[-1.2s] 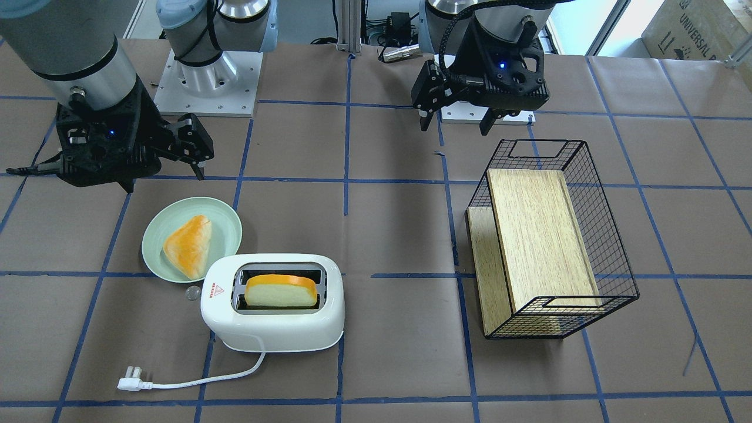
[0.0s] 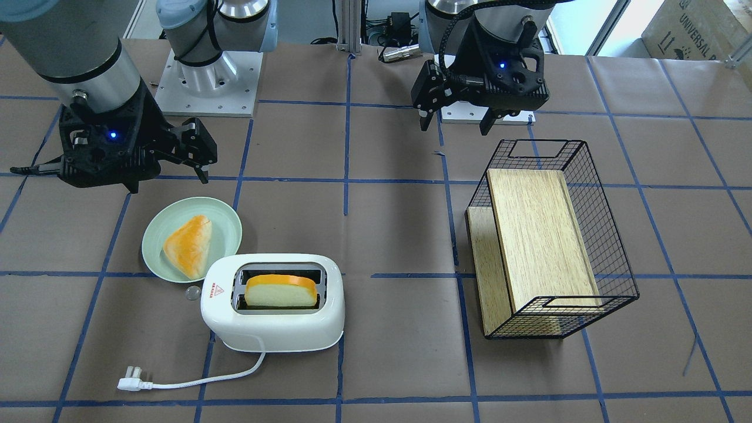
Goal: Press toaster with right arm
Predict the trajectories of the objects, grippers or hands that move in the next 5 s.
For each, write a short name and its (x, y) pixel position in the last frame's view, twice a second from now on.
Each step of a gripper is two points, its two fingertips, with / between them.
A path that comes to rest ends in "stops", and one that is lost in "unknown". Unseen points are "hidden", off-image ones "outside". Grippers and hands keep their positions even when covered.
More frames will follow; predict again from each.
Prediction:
left gripper: (206, 182)/(134, 194) (199, 186)/(128, 196) (196, 211)/(126, 231) (190, 226)/(134, 252) (184, 237)/(145, 267) (178, 247)/(156, 282) (183, 260)/(168, 290) (191, 273)/(180, 297) (198, 284)/(190, 303) (201, 288)/(193, 308) (202, 289)/(194, 310)

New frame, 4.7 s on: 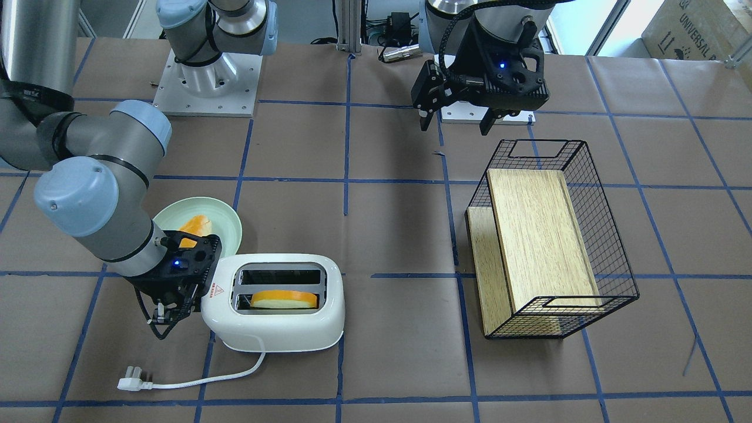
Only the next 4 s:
left gripper: (202, 289)/(194, 310) (202, 290)/(194, 311) (202, 290)/(194, 311) (184, 287)/(173, 313) (162, 284)/(147, 316) (174, 222)/(133, 244) (191, 161)/(126, 172) (203, 155)/(138, 160) (215, 150)/(150, 148)

